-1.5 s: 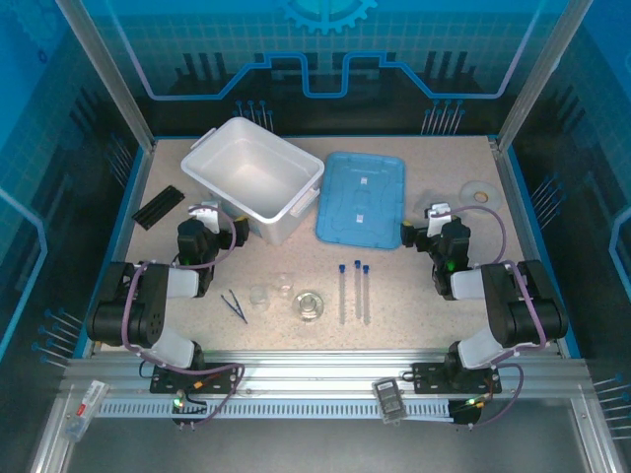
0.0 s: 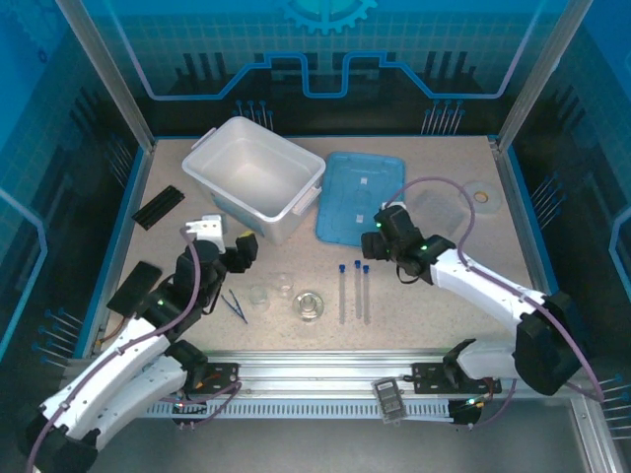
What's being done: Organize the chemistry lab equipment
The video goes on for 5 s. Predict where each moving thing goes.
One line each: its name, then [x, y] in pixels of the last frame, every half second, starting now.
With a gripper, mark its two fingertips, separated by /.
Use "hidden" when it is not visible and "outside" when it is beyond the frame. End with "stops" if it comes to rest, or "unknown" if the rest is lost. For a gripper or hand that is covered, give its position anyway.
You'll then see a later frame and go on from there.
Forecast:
blue-capped test tube: [366, 295] [366, 295] [366, 295] [371, 295] [377, 276] [384, 258] [384, 241] [374, 229] [369, 228] [368, 231] [364, 232]
robot's left gripper: [221, 234]/[249, 233] [285, 249]/[308, 259] [298, 248]/[320, 259] [298, 248]/[320, 259] [303, 246]/[327, 258] [318, 242]/[343, 257] [342, 247]/[361, 258] [358, 251]/[373, 258] [364, 249]/[373, 253] [366, 252]/[369, 253] [360, 252]/[362, 254]
robot's right gripper: [371, 240]/[400, 238] [367, 265]/[382, 263] [365, 273]/[377, 271] [365, 275]/[377, 273] [366, 275]/[373, 274] [378, 258]/[381, 259] [388, 212]/[391, 213] [377, 207]/[379, 208] [373, 205]/[375, 206] [373, 211]/[375, 211] [368, 212]/[384, 217]

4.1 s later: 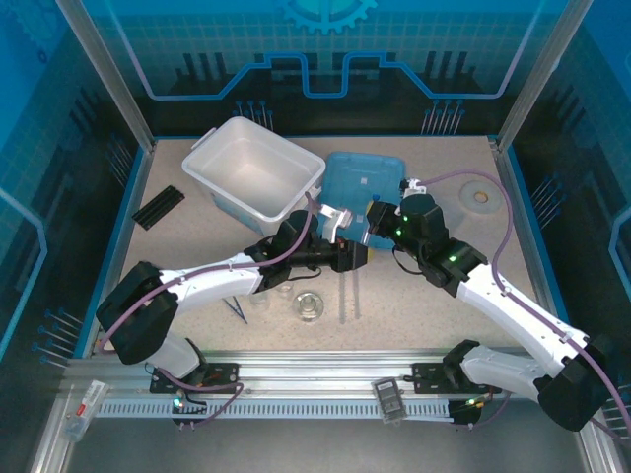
blue-capped test tube: [369, 228] [368, 232] [363, 232] [358, 232] [358, 234] [360, 236] [366, 235] [384, 220] [408, 193] [421, 181] [425, 186]
robot's left gripper: [365, 250]/[372, 252] [365, 252]/[368, 253] [358, 252]/[360, 253] [345, 253]/[347, 256] [344, 253]/[347, 256] [346, 256]/[349, 260] [338, 249]/[352, 264] [321, 241]/[345, 263] [304, 232]/[335, 247] [299, 238]/[329, 252] [292, 245]/[323, 259]
robot's right gripper: [373, 206]/[375, 206] [373, 211]/[375, 212] [369, 209]/[387, 213] [371, 212]/[387, 215] [363, 218]/[375, 221] [364, 217]/[370, 219] [373, 218]/[377, 218] [394, 193]/[399, 193] [415, 169]/[422, 170] [426, 156]/[433, 157] [431, 166]/[437, 167]

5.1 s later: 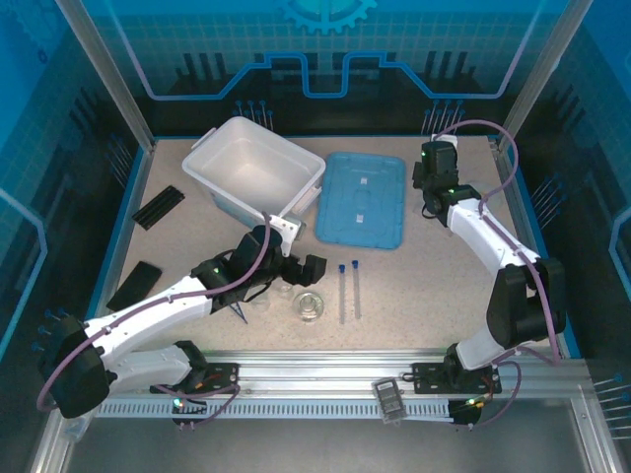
blue-capped test tube: [357, 290] [357, 290] [357, 290] [357, 290] [357, 290] [357, 290] [357, 290] [357, 290] [358, 290] [358, 290] [365, 270]
robot's left gripper: [292, 246]/[322, 260] [291, 246]/[322, 260] [289, 250]/[320, 263] [289, 250]/[320, 263] [292, 247]/[321, 261] [298, 250]/[325, 264] [298, 252]/[324, 266] [298, 252]/[324, 266] [298, 252]/[324, 266] [299, 251]/[325, 265] [303, 254]/[329, 268]
robot's right gripper: [431, 167]/[437, 168] [431, 173]/[437, 174] [430, 175]/[437, 176] [426, 174]/[442, 177] [419, 167]/[438, 171] [361, 234]/[375, 232] [354, 265]/[365, 264] [353, 272]/[363, 271] [351, 274]/[361, 273] [350, 273]/[356, 272] [359, 254]/[364, 254]

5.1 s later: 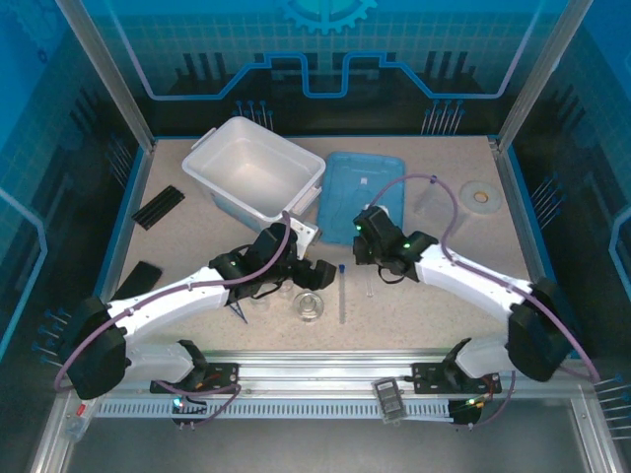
blue-capped test tube: [367, 265] [365, 249] [361, 246] [357, 243] [352, 240] [343, 239] [344, 243] [345, 246] [358, 242] [389, 226] [426, 207]
robot's left gripper: [308, 255]/[333, 269] [336, 253]/[356, 263] [350, 256]/[365, 262] [356, 257]/[361, 259] [351, 261]/[353, 263] [333, 264]/[336, 267] [332, 266]/[335, 270] [330, 263]/[335, 269] [328, 261]/[337, 271] [321, 253]/[337, 270] [319, 252]/[337, 269]
robot's right gripper: [362, 245]/[367, 245] [364, 228]/[369, 228] [354, 221]/[358, 222] [358, 216]/[362, 217] [355, 219]/[370, 222] [365, 203]/[379, 206] [353, 225]/[364, 226] [349, 235]/[356, 234] [352, 239]/[355, 238] [384, 218]/[388, 218] [430, 200]/[435, 200]

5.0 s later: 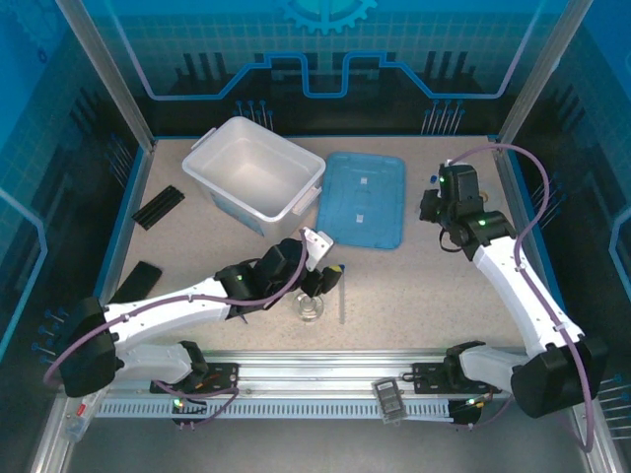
blue-capped test tube: [429, 205] [445, 201] [441, 197] [437, 199] stops
robot's left gripper: [318, 252]/[337, 269] [315, 255]/[334, 271] [309, 257]/[328, 272] [306, 256]/[325, 272] [305, 257]/[324, 273] [304, 257]/[324, 273] [304, 256]/[323, 272] [298, 251]/[318, 266] [286, 250]/[307, 260] [289, 258]/[309, 267] [290, 258]/[310, 267]
robot's right gripper: [432, 199]/[436, 200] [456, 196]/[461, 197] [452, 188]/[456, 190] [448, 188]/[452, 190] [446, 188]/[450, 189] [443, 187]/[452, 189] [440, 179]/[452, 182] [381, 216]/[393, 217] [341, 256]/[354, 254] [338, 270]/[350, 268] [336, 274]/[347, 272]

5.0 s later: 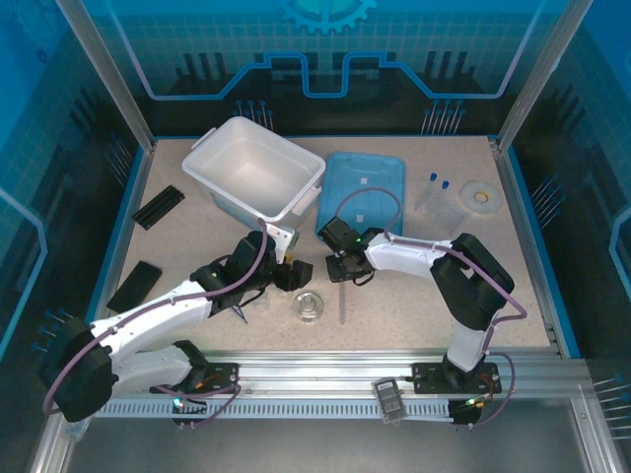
blue-capped test tube: [342, 294] [349, 294] [354, 276] [348, 252] [340, 243] [336, 243] [334, 245] [335, 240] [336, 237] [336, 244] [335, 246]
robot's left gripper: [290, 258]/[310, 266] [291, 259]/[311, 267] [301, 259]/[319, 267] [319, 256]/[334, 261] [333, 263]/[346, 268] [336, 264]/[342, 266] [336, 266]/[339, 267] [333, 262]/[337, 264] [327, 263]/[330, 266] stops
robot's right gripper: [336, 273]/[347, 271] [339, 274]/[346, 273] [347, 256]/[352, 255] [351, 225]/[356, 226] [344, 214]/[349, 216] [341, 214]/[345, 216] [342, 217]/[347, 219] [351, 209]/[365, 215] [345, 210]/[360, 213] [341, 224]/[349, 227] [342, 230]/[344, 230]

